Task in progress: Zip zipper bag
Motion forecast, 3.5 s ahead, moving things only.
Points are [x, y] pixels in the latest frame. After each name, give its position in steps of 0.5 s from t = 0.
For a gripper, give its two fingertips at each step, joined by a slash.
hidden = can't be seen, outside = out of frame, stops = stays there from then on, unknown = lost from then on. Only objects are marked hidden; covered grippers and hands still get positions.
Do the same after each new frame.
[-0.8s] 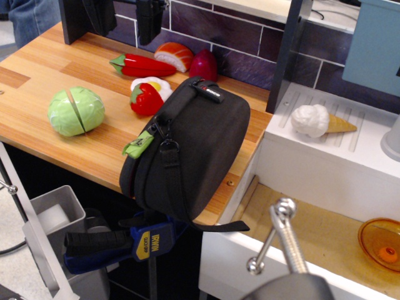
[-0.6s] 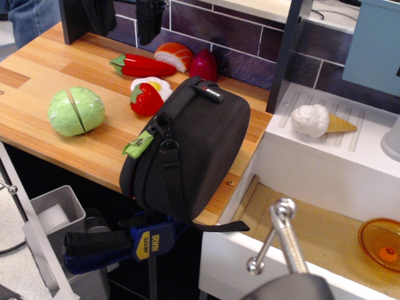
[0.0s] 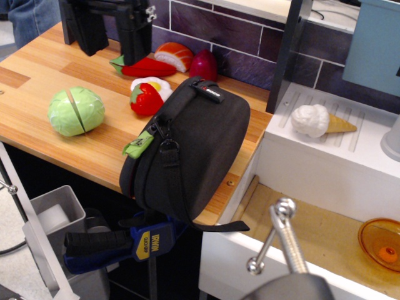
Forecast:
black robot gripper: [94, 53]/[132, 63] [89, 99]/[124, 119] [101, 120]/[135, 144] [113, 141]/[147, 169] [121, 147]/[154, 177] [125, 158]/[139, 171] [117, 166]/[127, 174] [114, 220]/[123, 227]

